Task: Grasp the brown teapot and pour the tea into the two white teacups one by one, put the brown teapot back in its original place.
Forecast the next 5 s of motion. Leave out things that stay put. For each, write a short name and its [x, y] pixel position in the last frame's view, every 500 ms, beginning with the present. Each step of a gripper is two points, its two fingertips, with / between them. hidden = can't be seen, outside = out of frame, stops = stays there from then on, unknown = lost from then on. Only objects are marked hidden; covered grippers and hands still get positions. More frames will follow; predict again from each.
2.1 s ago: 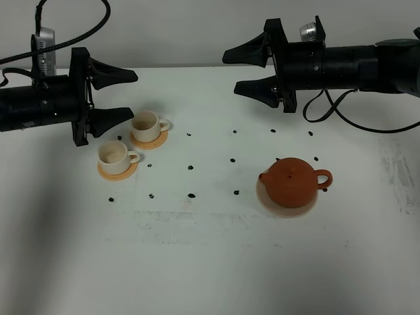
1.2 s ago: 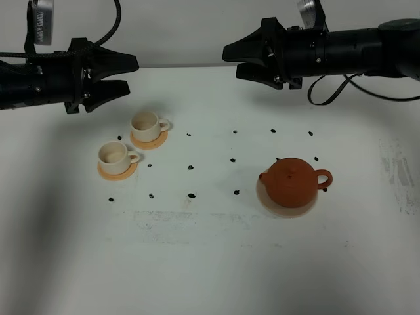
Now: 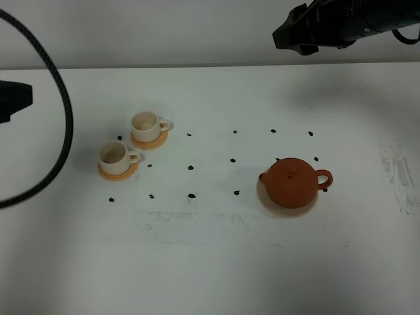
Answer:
right gripper: [274, 41]/[299, 51] [313, 82]/[316, 61] [324, 113]/[328, 85] [325, 116]/[329, 88] [326, 119]/[330, 91] [327, 120]/[330, 91] [328, 124]/[332, 97] [330, 132]/[335, 108] [316, 146]/[329, 125] [324, 133]/[347, 134] [323, 139]/[345, 147]

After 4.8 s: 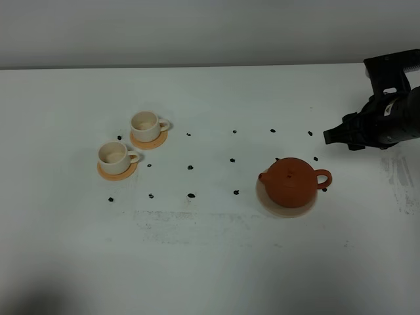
right gripper: [325, 138]/[348, 143] [319, 142]/[342, 152] [315, 151]/[337, 161] [311, 160]/[332, 169] [310, 168]/[331, 177] [313, 173]/[333, 182] [312, 177]/[333, 186] [320, 180]/[342, 186] [329, 182]/[344, 171] [331, 192]/[341, 172] [326, 205]/[337, 183]

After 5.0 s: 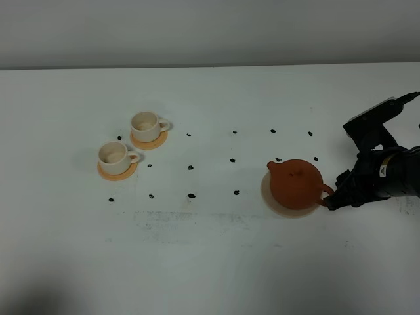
right gripper: [326, 204]/[337, 182] [322, 210]/[335, 187] [320, 214]/[333, 191] [314, 215]/[326, 193] [312, 214]/[328, 201] [310, 213]/[329, 209] [309, 207]/[331, 211] [312, 186]/[336, 194] [304, 183]/[329, 193] [292, 190]/[317, 200] [287, 194]/[311, 203]

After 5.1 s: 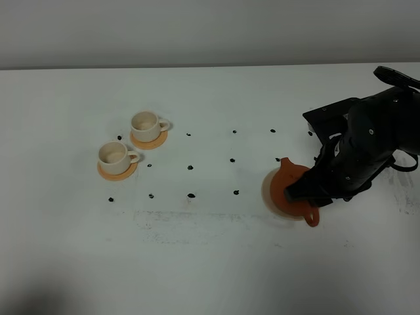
brown teapot: [297, 191] [297, 190] [297, 190] [297, 190] [297, 190] [297, 190] [297, 190] [297, 190] [298, 189] [292, 181] [263, 165]
right gripper: [287, 195]/[311, 203] [284, 189]/[308, 198] [280, 185]/[304, 196] [278, 186]/[303, 198] [277, 189]/[303, 201] [279, 193]/[305, 207] [280, 195]/[306, 211] [281, 199]/[310, 211] [285, 205]/[315, 210] [284, 198]/[311, 202] [265, 190]/[284, 187]

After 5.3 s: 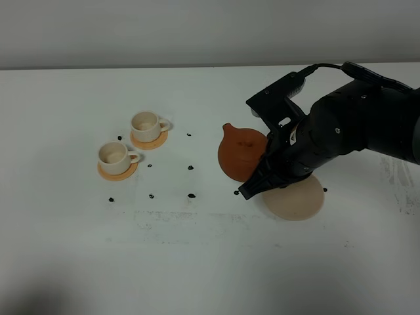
brown teapot: [245, 155] [222, 152] [197, 146] [173, 141] [169, 138] [165, 141] [167, 143] [171, 142] [173, 138] [173, 127] [176, 111]
right gripper: [253, 184]/[266, 177] [237, 184]/[247, 170] [212, 176]/[223, 165] [187, 168]/[199, 160] [183, 164]/[195, 157] [181, 167]/[192, 158] [184, 167]/[193, 160] [188, 164]/[197, 158] [191, 158]/[200, 152] [193, 146]/[201, 139] [199, 128]/[206, 121]

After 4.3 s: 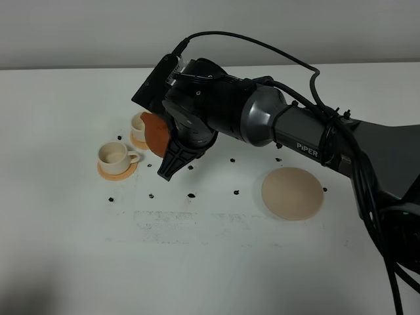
brown teapot: [172, 135] [175, 118] [178, 102] [178, 93] [177, 89] [178, 89] [175, 98] stops
right gripper: [191, 154]/[199, 148] [197, 136]/[203, 129] [202, 118]/[208, 110] [205, 106]/[209, 99] [205, 102]/[209, 94] [206, 100]/[210, 92] [204, 104]/[207, 96] [203, 102]/[204, 94] [200, 96]/[200, 88] stops

